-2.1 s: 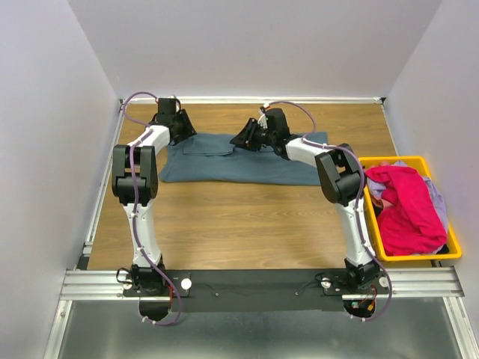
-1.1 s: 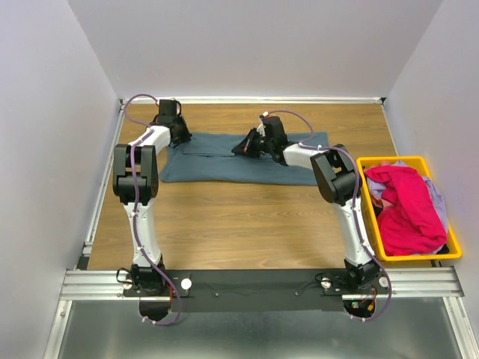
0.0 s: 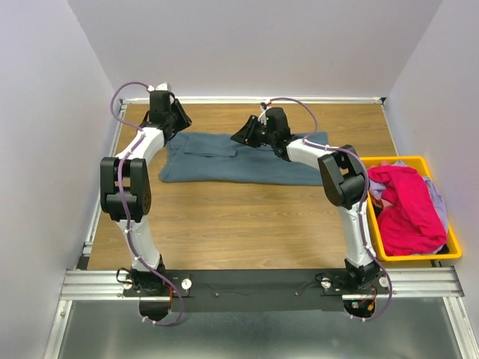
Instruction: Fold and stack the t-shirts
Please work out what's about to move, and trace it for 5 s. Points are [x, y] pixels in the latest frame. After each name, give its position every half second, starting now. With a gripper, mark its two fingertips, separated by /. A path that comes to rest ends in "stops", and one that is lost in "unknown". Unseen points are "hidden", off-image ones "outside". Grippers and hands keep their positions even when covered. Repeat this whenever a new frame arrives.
blue-grey t-shirt: [248, 159] [248, 159] [248, 159] [246, 178] [245, 185] [245, 185] [245, 185] [239, 183] [234, 180] stops
robot's left gripper: [185, 123]/[190, 121] [171, 153]/[182, 148] [174, 169]/[184, 164] [176, 147]/[186, 143] [178, 140]/[189, 135] [198, 157]/[204, 154] [202, 149]/[206, 146] [202, 140]/[206, 138] [202, 128]/[208, 125] [189, 131]/[199, 127] [204, 140]/[214, 137]
robot's right gripper: [231, 139]/[234, 140] [260, 152]/[266, 152] [288, 177]/[295, 177] [266, 214]/[273, 213] [248, 218]/[257, 215] [256, 219]/[265, 214] [258, 226]/[267, 222] [246, 225]/[254, 221] [233, 219]/[242, 216] [243, 202]/[255, 198] [258, 206]/[270, 202]

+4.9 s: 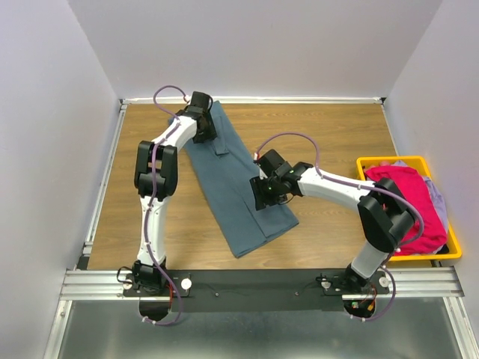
blue-grey t-shirt: [234, 179] [242, 176] stops
robot's left gripper: [202, 141]/[212, 138] [221, 133]/[232, 131] [214, 116]/[235, 112] [189, 159]/[211, 156] [196, 213]/[217, 207] [216, 238]/[236, 233] [223, 241]/[242, 237] [223, 248]/[240, 244] [222, 244]/[236, 240] [225, 248]/[235, 245] [232, 250]/[232, 250]
robot's right gripper: [257, 208]/[269, 204] [260, 208]/[272, 204] [260, 207]/[268, 205] [254, 227]/[261, 226] [263, 215]/[274, 214] [290, 228]/[302, 227] [292, 230]/[297, 230] [291, 230]/[291, 230] stops

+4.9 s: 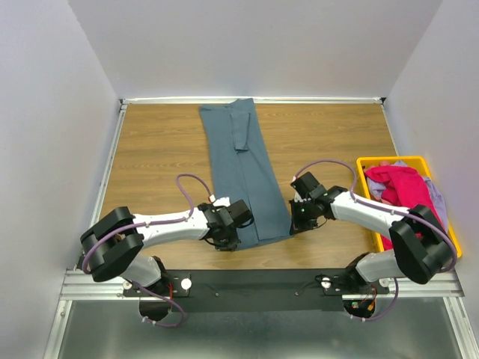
blue-grey t-shirt: [244, 176] [242, 176] [238, 166] [233, 154] [231, 153] [231, 153] [231, 153] [232, 153] [233, 154] [234, 157] [234, 158]
robot's left gripper: [232, 249]/[232, 249] [227, 257]/[227, 257] [210, 202]/[210, 202] [203, 161]/[203, 161] [202, 160]/[202, 160] [197, 161]/[204, 160] [202, 162]/[214, 159] [210, 191]/[210, 191] [213, 196]/[213, 196] [210, 180]/[218, 177] [209, 207]/[209, 207]
robot's right gripper: [291, 232]/[291, 232] [294, 239]/[294, 239] [270, 183]/[270, 183] [265, 162]/[265, 162] [263, 160]/[263, 160] [261, 161]/[263, 161] [249, 156]/[254, 154] [247, 170]/[247, 170] [254, 140]/[256, 140] [253, 155]/[256, 155] [260, 197]/[262, 197]

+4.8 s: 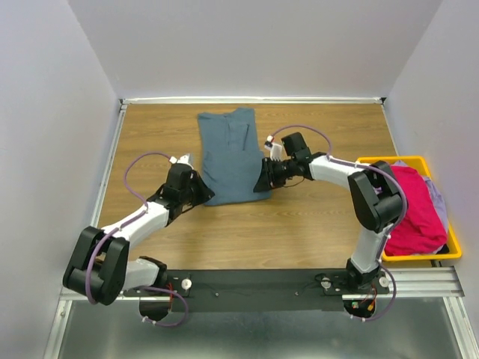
blue-grey t-shirt: [234, 157] [235, 159] [239, 160] [239, 159] [247, 157] [253, 155] [254, 155] [254, 155] stops
robot's left gripper: [213, 193]/[213, 193] [208, 207]/[208, 207] [215, 189]/[220, 186] [216, 162]/[216, 162] [221, 160]/[221, 160] [225, 151]/[230, 150] [229, 189]/[229, 188] [225, 200]/[225, 200] [227, 196]/[227, 196] [234, 192]/[234, 192] [231, 203]/[231, 203]
robot's right gripper: [254, 190]/[257, 190] [267, 196]/[268, 196] [273, 177]/[275, 177] [259, 149]/[261, 150] [270, 153]/[272, 155] [280, 152]/[282, 155] [280, 187]/[282, 190] [275, 183]/[278, 185] [229, 152]/[231, 153] [219, 154]/[221, 155] [224, 150]/[227, 152]

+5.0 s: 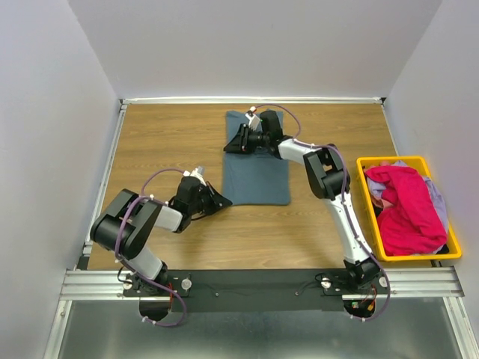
blue-grey t-shirt: [256, 159] [255, 159] [255, 160] [255, 160] [255, 160] [255, 160] [255, 160] [255, 161] [256, 162] [261, 171] [256, 183]
robot's left gripper: [231, 203]/[231, 203] [222, 187]/[231, 183] [202, 196]/[222, 190] [204, 200]/[223, 196] [204, 197]/[223, 195] [205, 202]/[224, 201] [214, 200]/[231, 200] [219, 201]/[231, 202] [222, 202]/[234, 203] [233, 207]/[233, 207] [233, 244]/[233, 244]
robot's right gripper: [224, 150]/[227, 151] [242, 144]/[249, 146] [281, 188]/[295, 190] [279, 202]/[291, 203] [278, 202]/[289, 203] [283, 203]/[283, 203] [283, 203]/[283, 203] [283, 204]/[283, 204] [284, 205]/[284, 205] [287, 210]/[287, 210] [297, 228]/[297, 228]

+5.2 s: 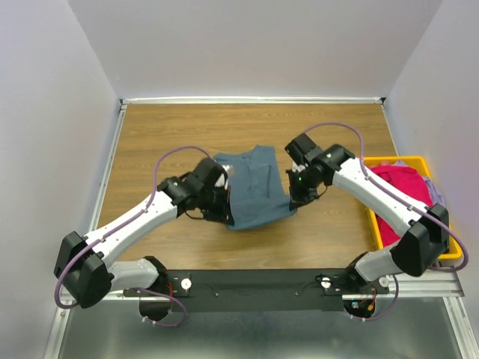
blue-grey t-shirt: [253, 188] [251, 169] [247, 157] [248, 151] [248, 148] [251, 176] [249, 216] [251, 207] [254, 204] stops
robot's left gripper: [234, 223]/[234, 223] [226, 175]/[226, 175] [217, 162]/[217, 162] [219, 147]/[219, 147] [222, 146]/[222, 146] [229, 178]/[229, 178] [224, 199]/[224, 199] [231, 185]/[231, 185] [236, 179]/[236, 179] [231, 174]/[237, 174] [225, 171]/[236, 172]
robot's right gripper: [292, 207]/[292, 207] [282, 156]/[282, 156] [270, 144]/[270, 144] [271, 141]/[271, 141] [272, 144]/[272, 144] [274, 176]/[274, 176] [277, 208]/[277, 208] [284, 200]/[284, 200] [288, 200]/[288, 200] [286, 189]/[295, 190] [281, 182]/[288, 180]

